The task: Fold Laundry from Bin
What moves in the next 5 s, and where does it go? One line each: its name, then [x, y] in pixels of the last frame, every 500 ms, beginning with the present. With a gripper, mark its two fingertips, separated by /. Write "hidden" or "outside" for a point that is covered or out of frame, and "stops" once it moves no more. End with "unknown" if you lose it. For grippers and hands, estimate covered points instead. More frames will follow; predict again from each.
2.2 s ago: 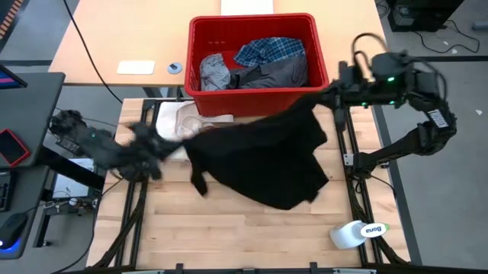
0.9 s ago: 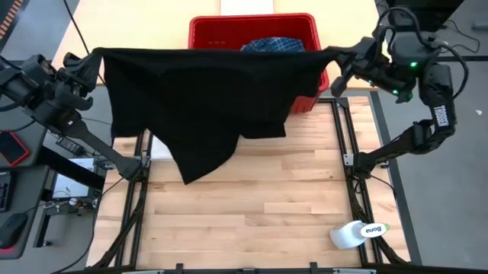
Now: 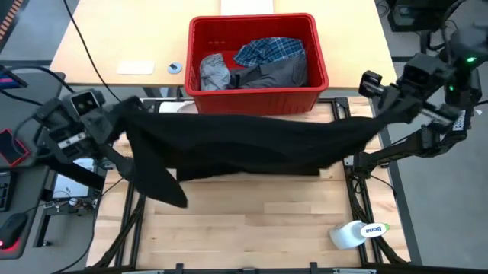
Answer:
black t-shirt: [233, 148] [271, 170] [235, 181] [242, 178] [240, 184] stops
robot's left gripper: [120, 111]/[118, 111] [120, 140]/[118, 141] [171, 102]/[171, 103] [188, 113]/[188, 113] [197, 137]/[198, 138] [192, 121]/[192, 121] [191, 110]/[199, 110] [213, 175]/[216, 187] [169, 237]/[169, 254] [158, 234]/[155, 251] [159, 237]/[157, 246]
robot's right gripper: [378, 124]/[377, 123] [430, 137]/[428, 137] [339, 128]/[338, 127] [315, 126]/[316, 125] [303, 148]/[303, 147] [305, 121]/[306, 121] [303, 118]/[308, 112] [291, 154]/[293, 144] [288, 190]/[289, 180] [281, 195]/[282, 185] [279, 196]/[280, 187]

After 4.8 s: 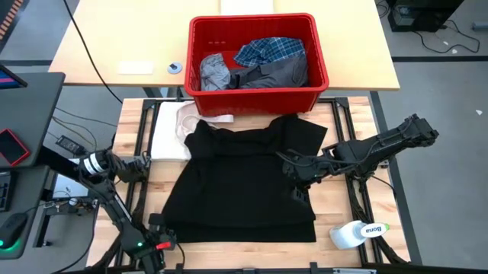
black t-shirt: [242, 183] [241, 186] [241, 195] [246, 196] [251, 196] [257, 196] stops
robot's left gripper: [160, 235]/[157, 248] [156, 242]/[156, 243] outside [180, 252]/[180, 252] [261, 232]/[261, 232] [299, 228]/[299, 228] [302, 214]/[302, 225] [236, 207]/[234, 223] [203, 199]/[201, 208] [197, 194]/[194, 202] [193, 179]/[193, 179]
robot's right gripper: [280, 195]/[281, 186] [279, 197]/[280, 188] [281, 200]/[282, 190] [278, 211]/[278, 200] [286, 199]/[290, 190] [305, 146]/[310, 140] [303, 151]/[308, 145] [299, 160]/[304, 153] [292, 167]/[298, 159] [290, 168]/[295, 160] [290, 173]/[295, 166]

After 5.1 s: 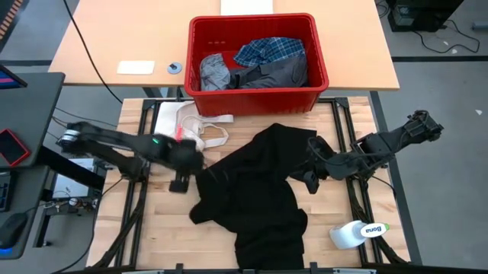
black t-shirt: [258, 195] [260, 186] [262, 185] [264, 186] [266, 188] stops
robot's left gripper: [194, 171]/[194, 171] [193, 101]/[193, 101] [219, 111]/[219, 112] [241, 111]/[241, 111] [247, 103]/[247, 103] [261, 112]/[261, 112] [260, 110]/[260, 110] [259, 106]/[259, 106] [259, 106]/[259, 106] [261, 118]/[261, 119] [275, 118]/[275, 119]
robot's right gripper: [290, 175]/[295, 168] [272, 181]/[278, 175] [271, 178]/[277, 174] [266, 169]/[273, 164] [272, 165]/[278, 160] [282, 153]/[287, 147] [264, 153]/[266, 150] [260, 148]/[258, 146] [262, 146]/[259, 144] [277, 144]/[278, 143] [316, 138]/[316, 138]

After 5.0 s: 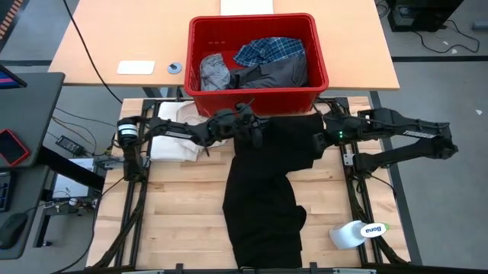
robot's left gripper: [275, 119]/[275, 119] [274, 123]/[275, 124] [267, 119]/[272, 127] [256, 128]/[260, 134] [254, 129]/[255, 131] [247, 131]/[248, 131] [236, 125]/[236, 125] [237, 123]/[237, 123] [209, 122]/[209, 122] [231, 152]/[231, 153] [242, 178]/[242, 179]
robot's right gripper: [318, 138]/[318, 138] [322, 141]/[322, 141] [322, 145]/[322, 144] [322, 144]/[324, 143] [319, 149]/[324, 146] [306, 149]/[311, 145] [280, 142]/[284, 138] [275, 144]/[279, 141] [277, 141]/[280, 137] [273, 153]/[276, 149] [283, 200]/[283, 195]

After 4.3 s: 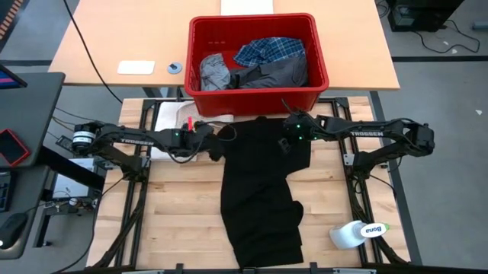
robot's left gripper: [211, 137]/[212, 138] [241, 175]/[241, 175] [244, 178]/[244, 179] [241, 195]/[241, 195] [238, 202]/[238, 203] [238, 205]/[238, 206] [241, 206]/[241, 207] [240, 206]/[240, 207] [241, 206]/[241, 207] [243, 201]/[243, 201] [242, 202]/[242, 203]
robot's right gripper: [277, 142]/[281, 139] [276, 180]/[277, 175] [296, 206]/[298, 201] [298, 206]/[303, 202] [290, 216]/[291, 216] [295, 269]/[295, 268] [302, 257]/[302, 257] [290, 256]/[292, 254] [285, 259]/[287, 255] [264, 238]/[266, 234] [282, 257]/[284, 250]

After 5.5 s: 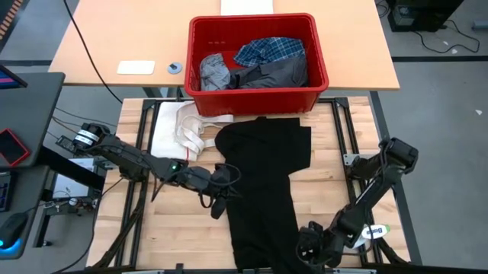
robot's left gripper: [243, 198]/[243, 199] [253, 192]/[253, 193] [251, 190]/[251, 190] [248, 184]/[248, 185] [250, 186]/[250, 187] [255, 206]/[255, 207] [238, 248]/[238, 249] [259, 256]/[259, 257] [261, 257]/[261, 261] [265, 247]/[265, 259] [262, 250]/[263, 260]
robot's right gripper: [301, 259]/[302, 251] [302, 255]/[302, 251] [297, 256]/[297, 251] [310, 272]/[309, 269] outside [304, 261]/[304, 260] [280, 231]/[281, 228] [281, 218]/[283, 214] stops

